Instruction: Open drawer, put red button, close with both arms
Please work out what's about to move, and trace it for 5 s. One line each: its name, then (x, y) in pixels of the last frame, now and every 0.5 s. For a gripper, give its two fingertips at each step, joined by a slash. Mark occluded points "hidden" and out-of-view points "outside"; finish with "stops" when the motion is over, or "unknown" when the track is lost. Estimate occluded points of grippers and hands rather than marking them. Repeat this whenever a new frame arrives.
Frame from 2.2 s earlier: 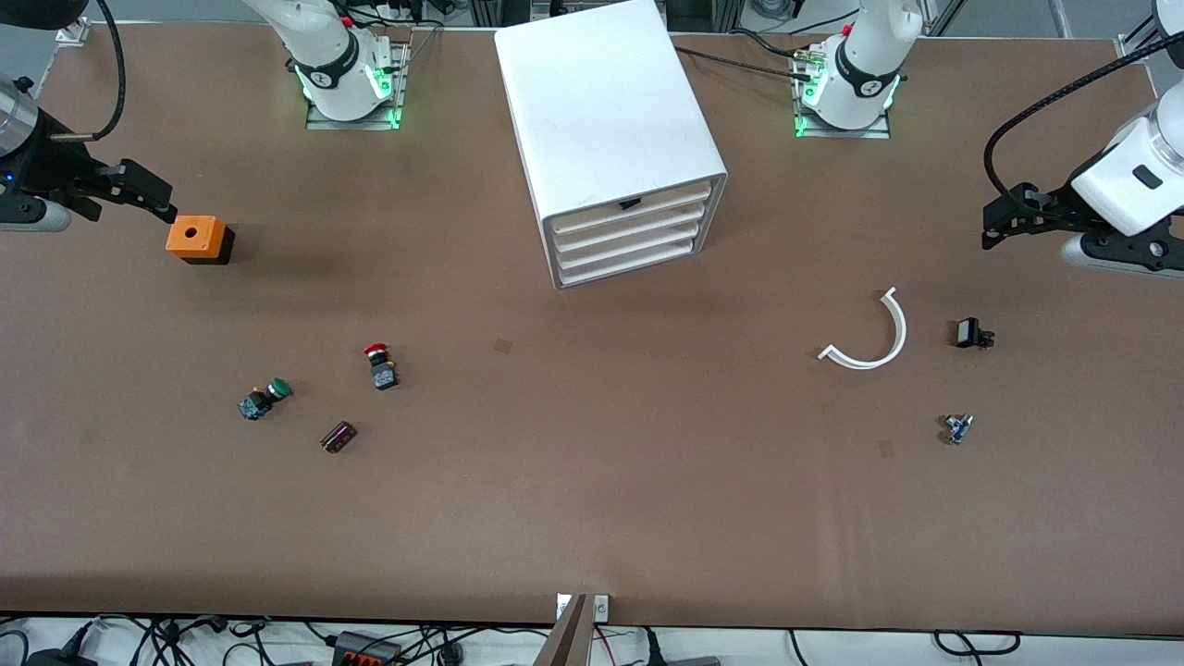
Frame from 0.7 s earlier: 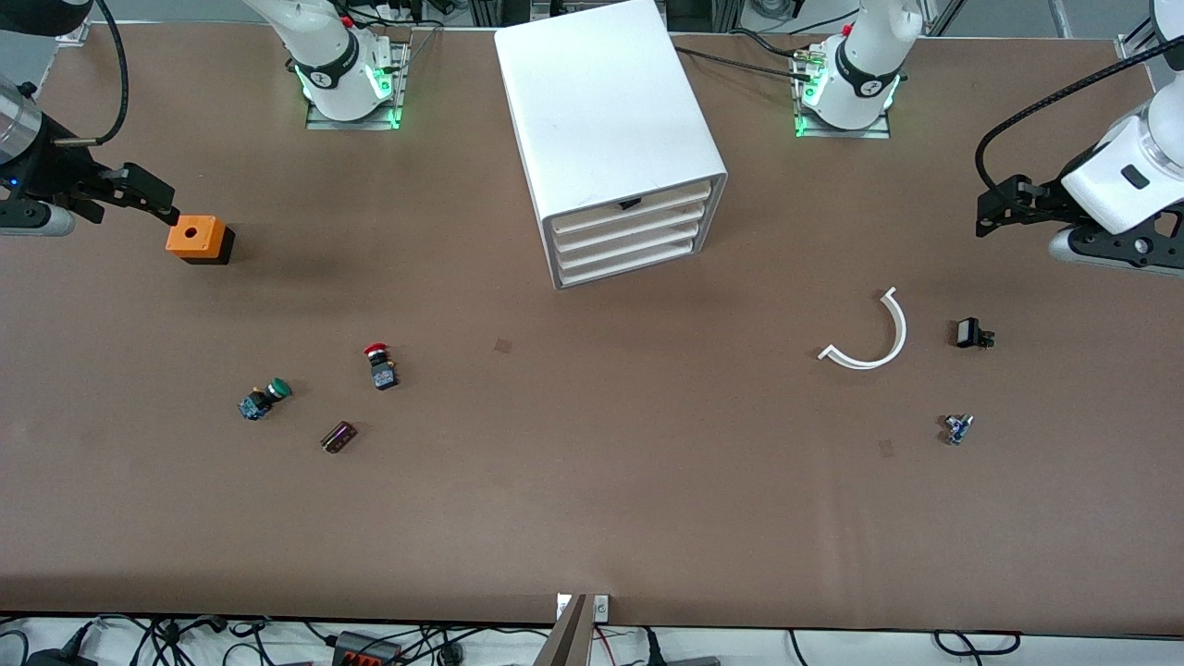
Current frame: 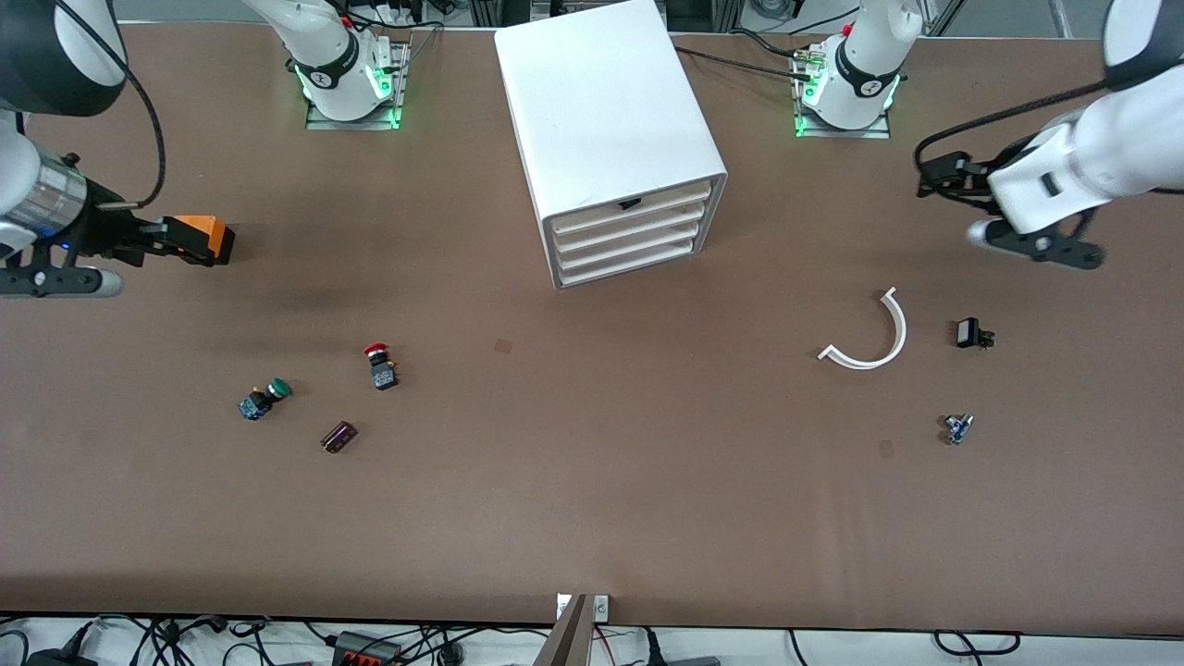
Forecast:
white drawer: (618, 155) (618, 155) (618, 155) (618, 155) (618, 155) (619, 162) (627, 195) (634, 228) (637, 240) (639, 250) (640, 253)
robot's left gripper: (921, 191)/(986, 208) (794, 235)/(835, 253) (727, 245)/(746, 267) (693, 234)/(700, 258) (669, 216)/(669, 231) (661, 207)/(660, 214) (661, 214)/(661, 216) (676, 257)/(676, 258) (692, 285)/(692, 289) (721, 308)/(731, 320) (769, 315)/(802, 327)
robot's right gripper: (142, 260)/(207, 260) (189, 291)/(251, 287) (231, 347)/(290, 342) (278, 375)/(334, 367) (332, 389)/(382, 375) (352, 384)/(398, 364) (356, 379)/(401, 359) (358, 378)/(403, 358) (373, 375)/(393, 366) (349, 405)/(373, 394) (420, 385)/(445, 373)

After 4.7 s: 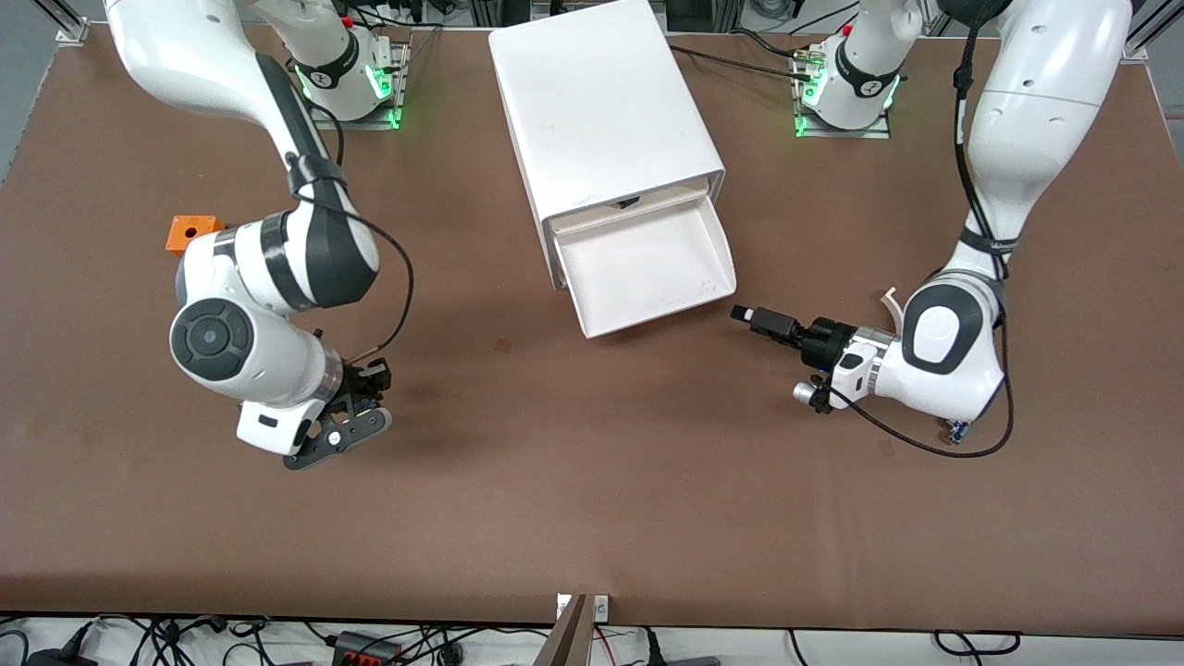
red push button: hidden hidden hidden hidden hidden hidden hidden (644, 278) (642, 273) (635, 253) (631, 240)
white drawer: (640, 253) (640, 253) (640, 253) (640, 253) (640, 253) (640, 253) (640, 253) (640, 253) (639, 249) (633, 229) (625, 200)
robot's left gripper: (733, 311)/(751, 324) (793, 317)/(833, 328) (855, 333)/(908, 342) (893, 347)/(947, 351) (882, 347)/(935, 351) (881, 347)/(934, 351) (871, 347)/(924, 351) (783, 360)/(835, 353) (685, 356)/(735, 347) (635, 322)/(683, 310) (612, 275)/(660, 263)
robot's right gripper: (352, 406)/(376, 394) (464, 361)/(490, 349) (588, 293)/(613, 281) (618, 293)/(641, 283) (638, 282)/(659, 273) (632, 286)/(660, 275) (596, 311)/(653, 293) (443, 382)/(508, 377) (278, 386)/(344, 388) (171, 365)/(241, 367) (70, 305)/(142, 309)

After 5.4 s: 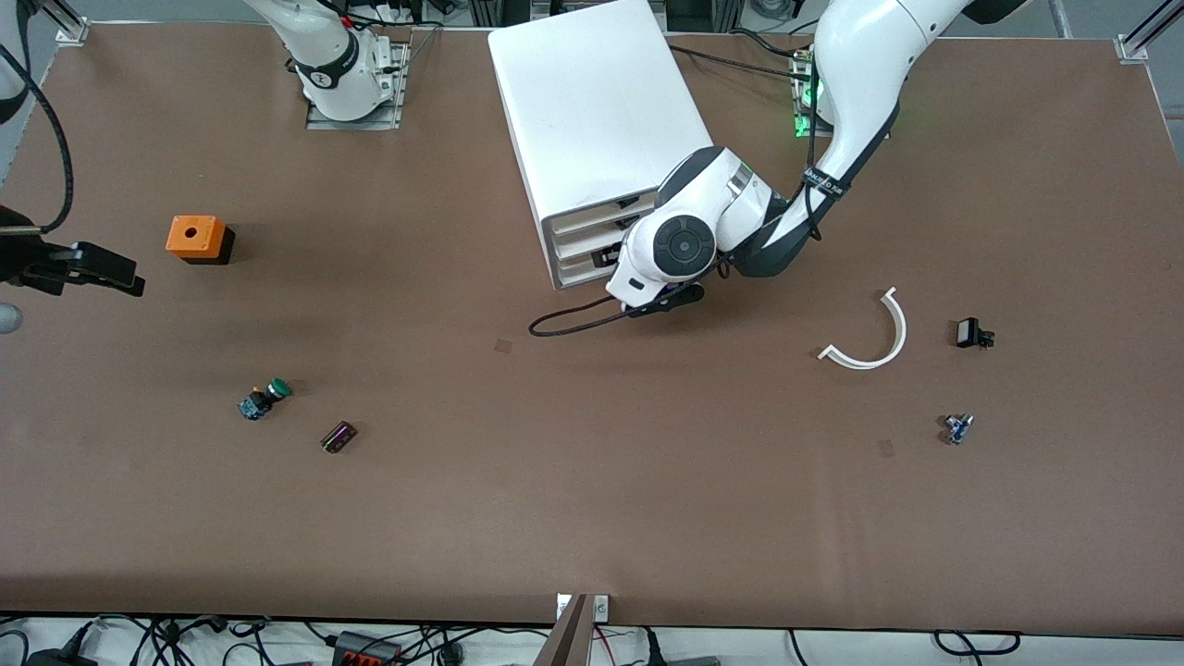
robot's left gripper: (607, 254)/(655, 241) (608, 248)/(656, 235) (618, 258)/(666, 244) (736, 337)/(793, 319) (873, 366)/(938, 365) (965, 311)/(1040, 322) (969, 283)/(1044, 297) (981, 279)/(1055, 281) (985, 282)/(1060, 284) (983, 270)/(1057, 272) (979, 266)/(1053, 269)
robot's right gripper: (63, 287)/(137, 289) (84, 256)/(157, 258) (80, 249)/(153, 251) stops

